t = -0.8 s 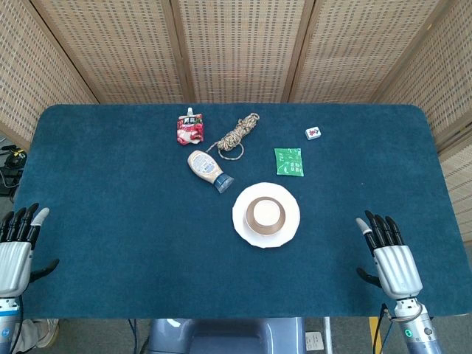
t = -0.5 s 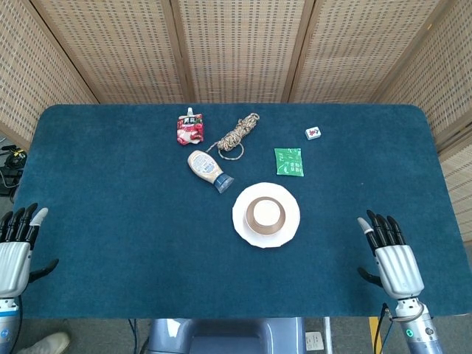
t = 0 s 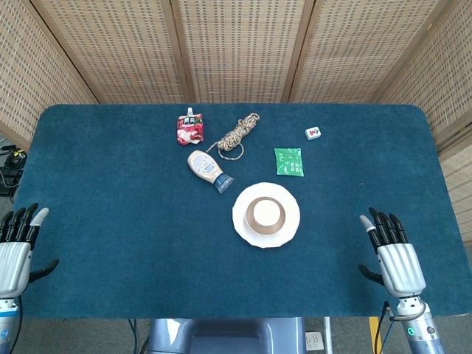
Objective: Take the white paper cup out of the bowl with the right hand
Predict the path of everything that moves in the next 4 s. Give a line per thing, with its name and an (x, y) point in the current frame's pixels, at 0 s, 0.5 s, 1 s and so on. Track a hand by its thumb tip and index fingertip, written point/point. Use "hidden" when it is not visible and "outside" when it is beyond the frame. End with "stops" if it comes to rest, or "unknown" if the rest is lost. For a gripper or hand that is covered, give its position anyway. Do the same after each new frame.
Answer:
white paper cup: (266, 213) (266, 213) (266, 213) (266, 213) (266, 214) (265, 211) (284, 200) (323, 191) (339, 195)
right robot hand: (360, 266)/(361, 216) (333, 256)/(327, 207) (298, 240)/(284, 195) (279, 233)/(265, 194) (274, 232)/(261, 197) (270, 225)/(260, 194) (286, 213)/(281, 183) (323, 203)/(324, 172) (339, 206)/(340, 176)

